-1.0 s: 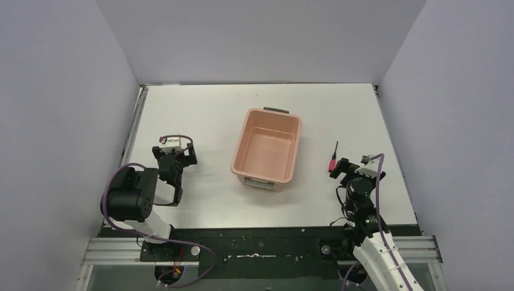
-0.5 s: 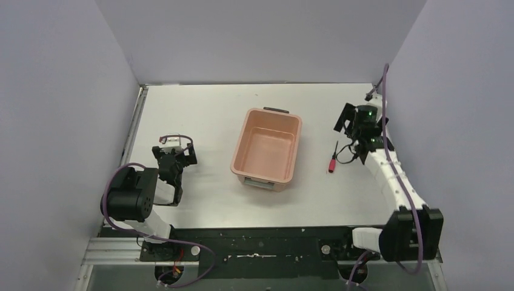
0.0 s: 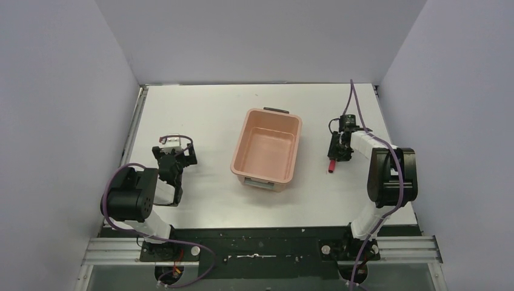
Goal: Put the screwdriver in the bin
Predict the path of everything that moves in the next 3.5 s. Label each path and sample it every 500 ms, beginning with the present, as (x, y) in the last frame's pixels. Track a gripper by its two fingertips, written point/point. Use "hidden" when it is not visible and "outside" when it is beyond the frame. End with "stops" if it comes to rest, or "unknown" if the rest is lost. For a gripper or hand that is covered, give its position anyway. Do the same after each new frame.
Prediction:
red-handled screwdriver: (333, 158) (345, 130) (324, 118) (275, 150) (267, 162) (262, 162) stops
right gripper: (331, 158)/(338, 159) (342, 127)/(349, 129) (321, 115)/(329, 116) (272, 149)/(279, 150) (261, 160)/(276, 160) (260, 143)/(297, 142) (303, 146)/(346, 142) (313, 164)/(352, 168)

